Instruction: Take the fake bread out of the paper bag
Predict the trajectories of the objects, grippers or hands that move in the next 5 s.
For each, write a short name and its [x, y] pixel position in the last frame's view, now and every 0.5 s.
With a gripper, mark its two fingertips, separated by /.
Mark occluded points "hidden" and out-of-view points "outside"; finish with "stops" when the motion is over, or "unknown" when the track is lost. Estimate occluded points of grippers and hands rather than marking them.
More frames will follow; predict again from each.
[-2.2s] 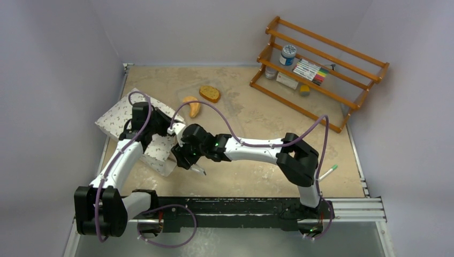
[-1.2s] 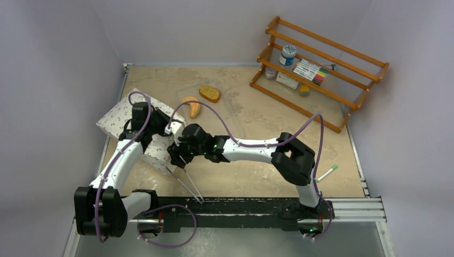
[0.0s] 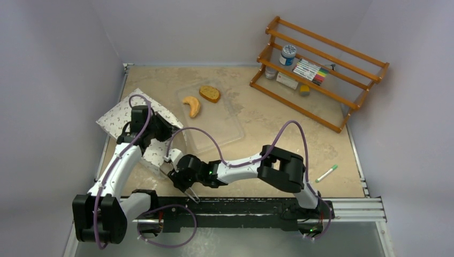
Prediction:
patterned paper bag: [141, 131] [141, 131] [140, 131] [140, 131] [140, 130] [139, 130] [137, 127] [135, 125] [133, 122] [134, 126] [137, 129]
metal tongs: [178, 182] [179, 179] [181, 177] [183, 173] [187, 166] [189, 160] [184, 159] [179, 158] [176, 157] [181, 164] [186, 169]
robot's left gripper: [179, 129]/[179, 129] [179, 130]/[179, 130] [178, 132]/[178, 132] [178, 132]/[178, 132] [178, 131]/[178, 131] [176, 126]/[176, 126] [172, 120]/[172, 120] [170, 119]/[170, 119] [163, 116]/[163, 116] [163, 120]/[163, 120] [173, 131]/[173, 131]
robot's right gripper: [175, 185]/[181, 176] [175, 181]/[183, 171] [173, 173]/[177, 169] [177, 170]/[178, 169] [194, 163]/[194, 162] [178, 158]/[182, 153] [171, 155]/[177, 148] [167, 157]/[173, 151] [160, 155]/[168, 148] [162, 158]/[170, 150] [170, 167]/[180, 155]

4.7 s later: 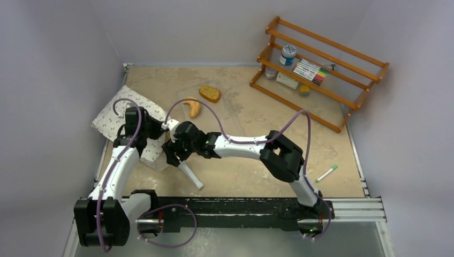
patterned paper bag: [135, 127] [139, 130] [143, 132] stops
metal tongs: [184, 167] [189, 169] [195, 171] [198, 169] [201, 165] [196, 171] [192, 175] [191, 177] [189, 178] [187, 175] [188, 169]
robot's left gripper: [170, 125]/[170, 125] [175, 131]/[175, 131] [180, 130]/[180, 130] [183, 129]/[183, 129] [183, 129]/[183, 129] [184, 126]/[184, 126] [184, 124]/[184, 124] [183, 126]/[183, 126] [183, 129]/[183, 129] [181, 128]/[181, 128] [179, 125]/[179, 125]
robot's right gripper: [168, 163]/[177, 153] [173, 169]/[183, 158] [179, 172]/[184, 165] [190, 173]/[192, 170] [188, 164]/[192, 161] [185, 157]/[199, 147] [187, 143]/[198, 132] [186, 182]/[196, 166] [190, 184]/[199, 172] [191, 182]/[193, 179] [191, 178]/[195, 174]

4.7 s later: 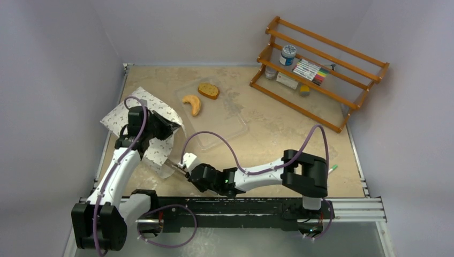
robot's right gripper: [193, 181]/[196, 178] [188, 173]/[193, 168] [186, 166]/[193, 159] [178, 164]/[185, 155] [185, 176]/[195, 162] [185, 188]/[194, 175] [187, 185]/[192, 178] [181, 182]/[188, 174] [181, 175]/[187, 170] [178, 167]/[186, 161] [178, 161]/[178, 161]

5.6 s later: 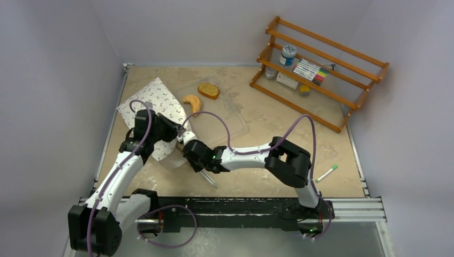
patterned paper bag: [156, 122] [157, 121] [156, 117] [153, 110] [154, 105] [157, 102] [159, 102] [161, 103] [161, 104] [160, 105] [159, 109]
metal tongs: [197, 166] [209, 164] [215, 166] [221, 148] [226, 136] [231, 129] [235, 128] [242, 129] [246, 132] [249, 136] [246, 134]
round orange bread: hidden [175, 138] [180, 139] [186, 126] [192, 116] [198, 110] [203, 109] [211, 109] [217, 110] [221, 113] [218, 110]
robot's left gripper: [185, 127]/[185, 127] [185, 125]/[185, 125] [185, 118]/[185, 118] [185, 108]/[185, 108] [185, 92]/[185, 92] [186, 92]/[186, 92] [190, 96]/[190, 96] [193, 96]/[193, 96] [192, 97]/[192, 97] stops
robot's right gripper: [193, 163]/[193, 163] [204, 162]/[205, 161] [211, 163]/[211, 163] [217, 145]/[218, 145] [225, 130]/[225, 129] [229, 127]/[229, 127] [234, 127]/[234, 127] [240, 125]/[241, 125] [245, 129]/[245, 129] [248, 137]/[248, 136] [245, 137]/[245, 137]

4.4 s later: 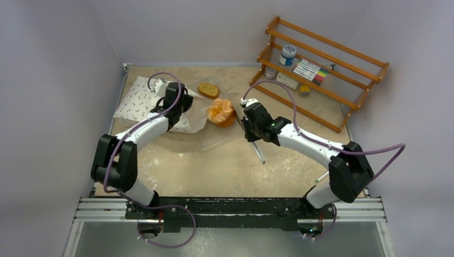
patterned paper bag: [160, 104] [159, 108] [158, 112] [157, 116] [157, 117] [156, 118] [156, 119] [157, 118] [155, 116] [153, 114] [151, 116]
metal tongs: [249, 136] [246, 134] [243, 132] [242, 130] [245, 135] [233, 151] [218, 163] [200, 157] [196, 149] [195, 146] [197, 153]
round orange bread: [221, 113] [218, 110] [215, 108] stops
robot's left gripper: [191, 97]/[191, 97] [189, 97]/[189, 97] [187, 102]/[187, 102] [188, 105]/[188, 105] [188, 108]/[188, 108] [187, 116]/[187, 116] [188, 111]/[188, 111] [189, 103]/[189, 103] [189, 104]/[189, 104] [186, 105]/[186, 105] [186, 113]/[186, 113]
robot's right gripper: [247, 135]/[248, 135] [246, 137]/[246, 137] [237, 128]/[237, 128] [239, 132]/[244, 131] [244, 132]/[250, 130] [227, 151]/[233, 148] [210, 162]/[216, 157] [192, 156]/[197, 152] [191, 146]/[197, 142] [191, 148]/[197, 143] [192, 155]/[199, 149]

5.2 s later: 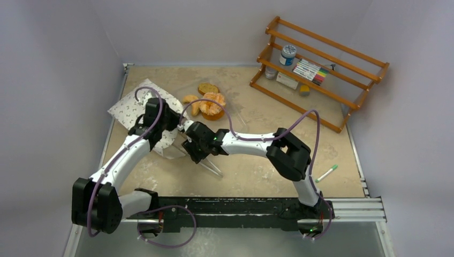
metal tongs: [198, 157] [198, 157] [198, 157] [198, 158] [197, 159] [198, 162] [204, 165] [213, 167] [215, 166] [214, 164] [214, 160]
robot's left gripper: [185, 118]/[185, 118] [184, 121]/[184, 121] [185, 127]/[188, 124] [181, 121]/[186, 115] [179, 121]/[184, 115] [176, 122]/[181, 116] [173, 129]/[182, 120] [176, 134]/[185, 126] [182, 137]/[191, 129] [186, 138]/[194, 132] [193, 134]/[193, 134]
robot's right gripper: [193, 158]/[200, 152] [194, 161]/[202, 154] [193, 144]/[202, 138] [198, 151]/[204, 146] [199, 160]/[203, 157] [200, 158]/[200, 158] [208, 163]/[208, 162] [218, 163]/[218, 163] [220, 160]/[220, 159] [216, 155]/[216, 155] [219, 151]/[219, 151]

